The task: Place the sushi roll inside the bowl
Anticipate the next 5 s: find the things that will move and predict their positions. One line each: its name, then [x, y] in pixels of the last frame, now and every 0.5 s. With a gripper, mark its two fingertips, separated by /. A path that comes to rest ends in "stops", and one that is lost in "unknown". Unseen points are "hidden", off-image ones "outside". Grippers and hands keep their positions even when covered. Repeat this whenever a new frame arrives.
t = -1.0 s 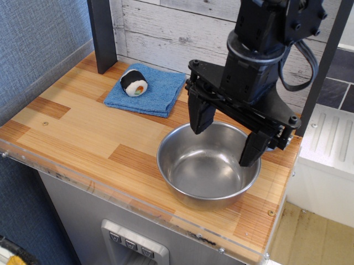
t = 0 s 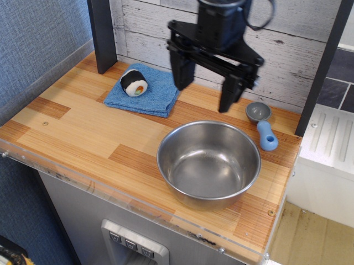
sushi roll: [134, 83] [134, 83] [134, 83] [134, 84] [133, 85] [129, 85] [127, 85] [126, 85] [126, 83] [139, 58] [169, 65]
black robot gripper: [181, 89]/[222, 112] [163, 79]/[201, 93] [152, 69]/[187, 77] [143, 71]/[177, 78] [128, 79]/[161, 87] [119, 82]/[152, 90] [117, 83]/[142, 89] [119, 84]/[134, 88] [120, 83]/[132, 86] [133, 57]/[145, 60] [162, 62]/[175, 65]

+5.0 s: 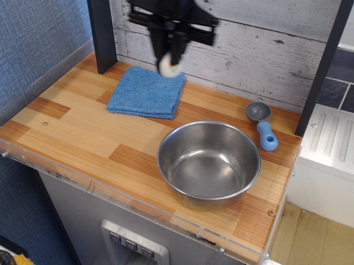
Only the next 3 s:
sushi roll: [169, 65] [185, 113] [202, 161] [209, 179] [207, 179] [217, 182] [216, 182]
black robot gripper: [162, 62]/[175, 65] [178, 110]/[191, 114] [194, 158]/[207, 162] [200, 180]/[213, 184] [186, 174]/[218, 190] [180, 157]/[224, 175] [173, 117]/[222, 134]

